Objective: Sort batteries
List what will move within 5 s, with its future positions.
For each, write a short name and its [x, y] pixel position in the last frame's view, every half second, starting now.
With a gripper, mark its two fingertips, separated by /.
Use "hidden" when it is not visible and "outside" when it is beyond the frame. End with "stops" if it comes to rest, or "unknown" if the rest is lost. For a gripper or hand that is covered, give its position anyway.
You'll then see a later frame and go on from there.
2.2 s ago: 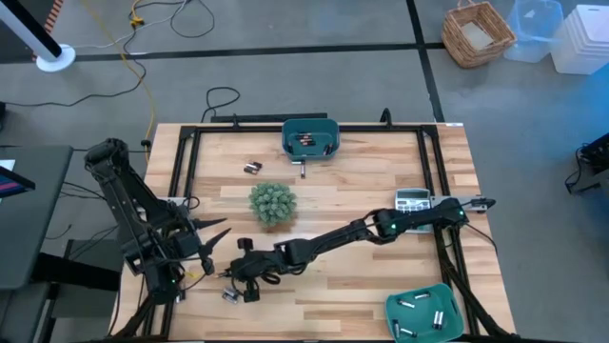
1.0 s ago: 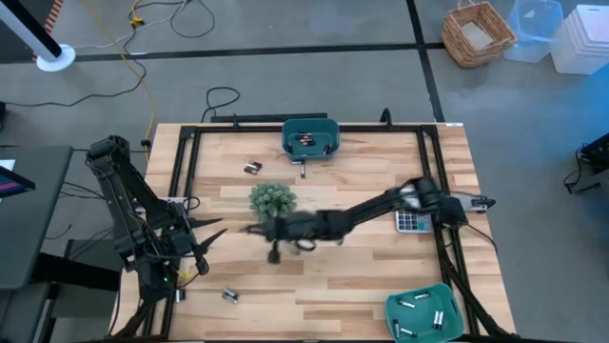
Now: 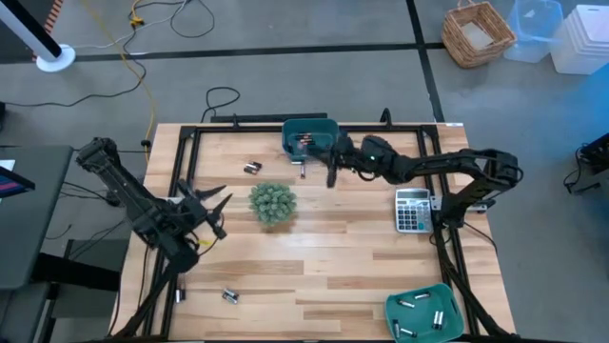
robot's left gripper: [228, 185]/[233, 192] [231, 171]/[237, 177] [231, 171]/[237, 177] [237, 190]/[241, 197] [233, 238]/[231, 250] [234, 271]/[230, 286] [232, 280]/[228, 296] [233, 277]/[230, 291] [245, 269]/[244, 278] [255, 268]/[253, 275] [259, 268]/[258, 272]
robot's right gripper: [309, 150]/[309, 149] [317, 122]/[318, 122] [306, 126]/[314, 118] [304, 137]/[310, 125] [306, 174]/[310, 161] stops

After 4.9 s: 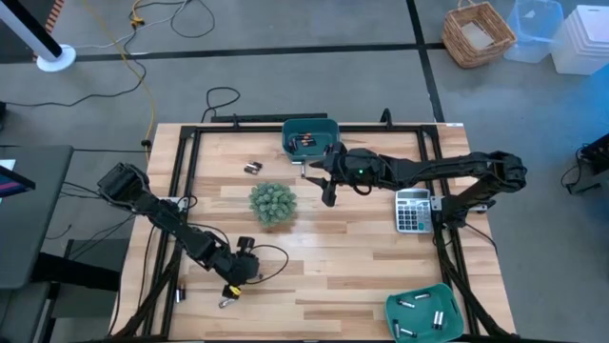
silver battery: hidden hidden hidden [320, 258] [364, 270] [395, 293] [401, 300] [396, 308] [398, 308] [410, 311] [424, 316]
robot's left gripper: [259, 267]/[257, 274] [260, 268]/[260, 271] [282, 262]/[282, 265] [314, 250]/[314, 252] [365, 268]/[364, 270] [395, 290]/[393, 292] [399, 296]/[397, 298] [396, 309]/[394, 312] [399, 304]/[397, 307] [403, 295]/[395, 307] [389, 277]/[386, 282]
robot's right gripper: [306, 178]/[310, 165] [306, 177]/[310, 164] [316, 184]/[318, 169] [342, 198]/[341, 180] [387, 183]/[384, 164] [408, 177]/[404, 158] [407, 178]/[404, 159] [409, 176]/[405, 157] [407, 177]/[403, 158] [406, 178]/[402, 160] [398, 185]/[394, 167]

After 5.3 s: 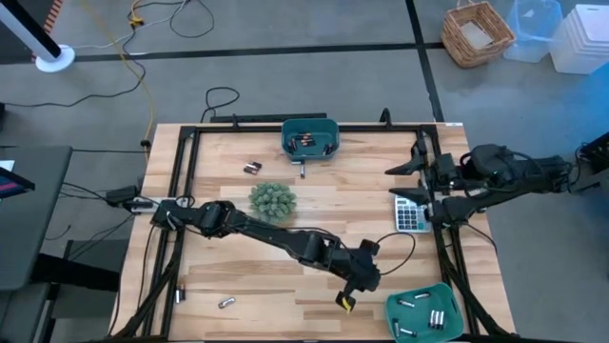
silver battery: [226, 302] [226, 302] [226, 302] hidden hidden hidden hidden hidden hidden [298, 278] [312, 271]
robot's left gripper: [378, 282]/[378, 283] [376, 271]/[376, 271] [287, 260]/[287, 260] [228, 287]/[228, 287] [222, 294]/[225, 304] [223, 293]/[228, 309] [226, 290]/[230, 301] [232, 287]/[233, 289] [259, 277]/[260, 280] [291, 281]/[291, 284] [317, 270]/[316, 273]
robot's right gripper: [388, 191]/[385, 173] [371, 199]/[368, 182] [367, 204]/[364, 186] [347, 213]/[345, 195] [338, 212]/[336, 194] [338, 210]/[336, 192] [338, 210]/[336, 192] [338, 210]/[336, 192] [341, 212]/[339, 194] [367, 228]/[362, 209] [386, 246]/[377, 227]

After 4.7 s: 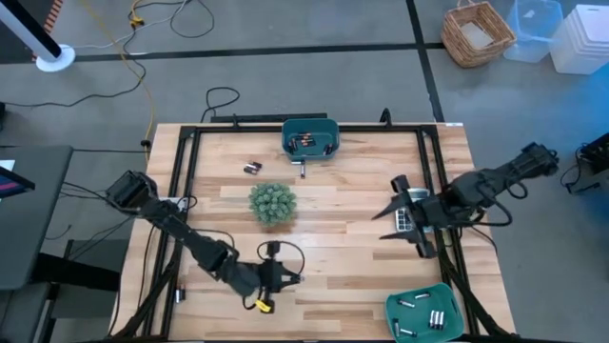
silver battery: [298, 278] [322, 266] [330, 264] [370, 270] [394, 287] [398, 299] [395, 302] [406, 319] [412, 330] stops
robot's left gripper: [301, 278]/[301, 281] [325, 266]/[324, 269] [333, 263]/[331, 266] [375, 269]/[374, 272] [400, 287]/[399, 289] [401, 301]/[400, 304] [401, 302]/[398, 306] [402, 290]/[398, 300] [401, 266]/[400, 270] [354, 233]/[354, 233] [288, 202]/[288, 202]
robot's right gripper: [380, 238]/[373, 218] [388, 251]/[379, 232] [391, 259]/[382, 241] [393, 233]/[389, 212] [407, 209]/[405, 188] [409, 196]/[407, 175] [407, 193]/[406, 173] [405, 196]/[403, 176] [399, 198]/[398, 179] [378, 187]/[380, 170] [317, 177]/[324, 163]

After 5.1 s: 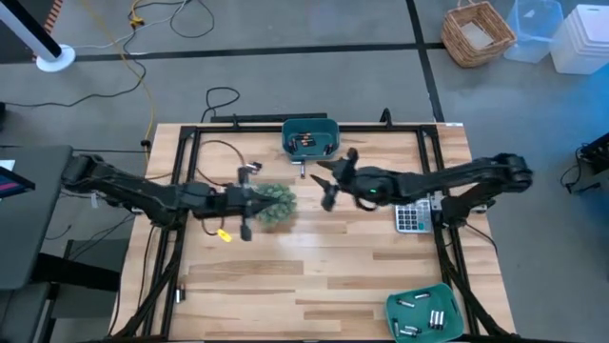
silver battery: [303, 171] [303, 171] [303, 171] [303, 171] [301, 170] [283, 168] [278, 165] [278, 162] stops
robot's left gripper: [279, 199]/[279, 200] [252, 194]/[252, 194] [244, 192]/[244, 192] [244, 192]/[244, 192] [244, 192]/[244, 192] [244, 192]/[244, 192] [244, 192]/[244, 192] [244, 193]/[244, 193] [245, 192]/[245, 192] [248, 180]/[248, 181] [241, 166]/[244, 169]
robot's right gripper: [311, 174]/[318, 162] [305, 168]/[314, 160] [295, 178]/[303, 170] [300, 176]/[307, 171] [304, 176]/[306, 174] [304, 177]/[304, 177] [304, 181]/[304, 181] [306, 184]/[309, 177] [299, 184]/[300, 174] stops

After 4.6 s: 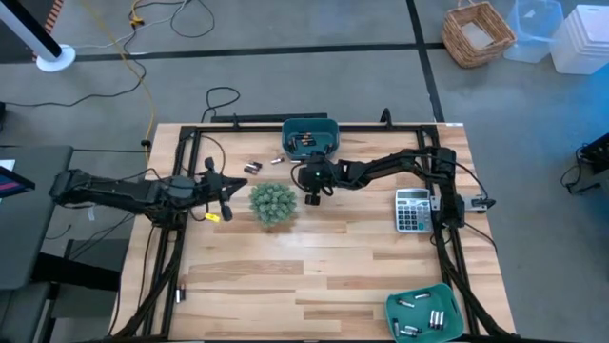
silver battery: [250, 171] hidden hidden hidden hidden hidden hidden hidden [248, 169] [253, 167] [266, 163]
robot's left gripper: [248, 179]/[248, 180] [242, 165]/[244, 169] [244, 166]/[245, 171] [244, 169]/[244, 176] [247, 169]/[247, 176] [246, 173]/[246, 181] [248, 178]/[248, 180] [245, 180]/[245, 181] [240, 174]/[240, 175] [246, 162]/[246, 164] [260, 171]/[260, 173]
robot's right gripper: [298, 182]/[300, 172] [300, 183]/[301, 173] [300, 192]/[301, 182] [305, 196]/[305, 184] [306, 199]/[306, 187] [306, 199]/[306, 187] [306, 198]/[307, 187] [307, 198]/[307, 187] [307, 198]/[307, 187] [309, 196]/[309, 184] [321, 188]/[322, 175]

